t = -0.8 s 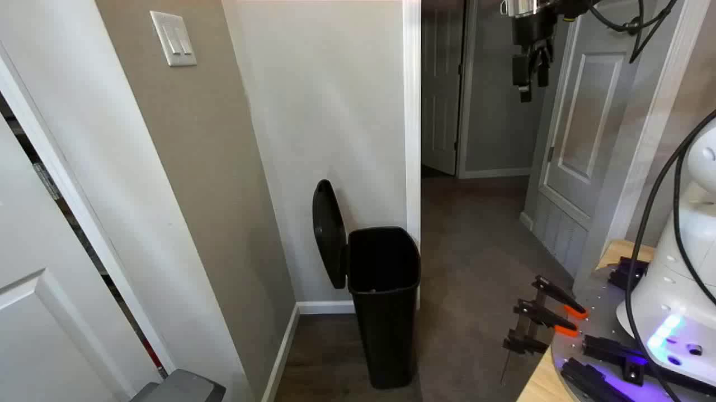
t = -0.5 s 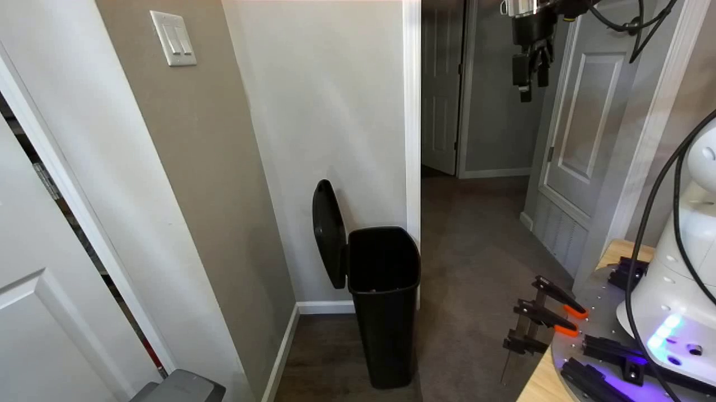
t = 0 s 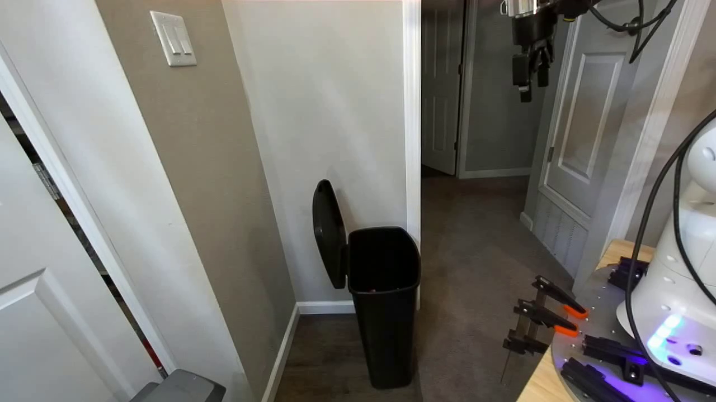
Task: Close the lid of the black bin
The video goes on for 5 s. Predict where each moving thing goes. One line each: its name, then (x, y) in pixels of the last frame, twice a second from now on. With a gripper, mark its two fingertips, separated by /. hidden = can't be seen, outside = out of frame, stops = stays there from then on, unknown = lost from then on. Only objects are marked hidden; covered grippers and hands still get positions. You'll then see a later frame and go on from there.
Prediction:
gripper: (544, 87)/(527, 101) (525, 102)/(513, 118) (474, 133)/(468, 150) (432, 148)/(429, 165) (427, 151)/(424, 169) (427, 152)/(423, 169) (409, 168)/(405, 185) (375, 176)/(367, 192) (343, 180)/(331, 194) (326, 183)/(313, 195) (326, 184)/(313, 195)

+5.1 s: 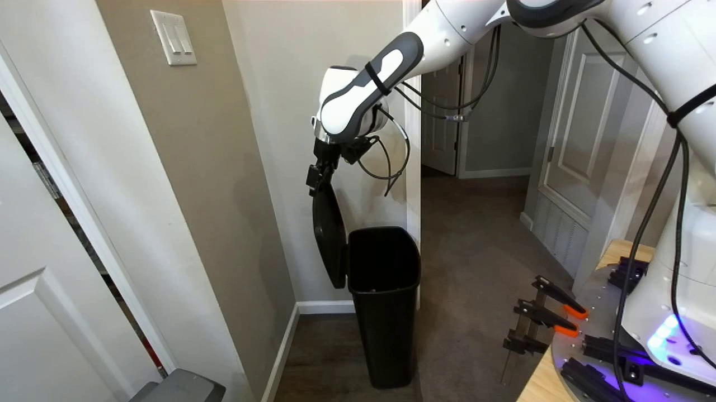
gripper: (326, 184)/(313, 195) (321, 187)/(307, 199) (314, 189)/(300, 202) (309, 193)/(297, 205) (321, 187)/(310, 201) (333, 186)/(325, 201) (336, 187)/(329, 203) (322, 176)/(314, 192) (304, 183)/(294, 198) (316, 192)/(307, 207) (332, 188)/(324, 202)

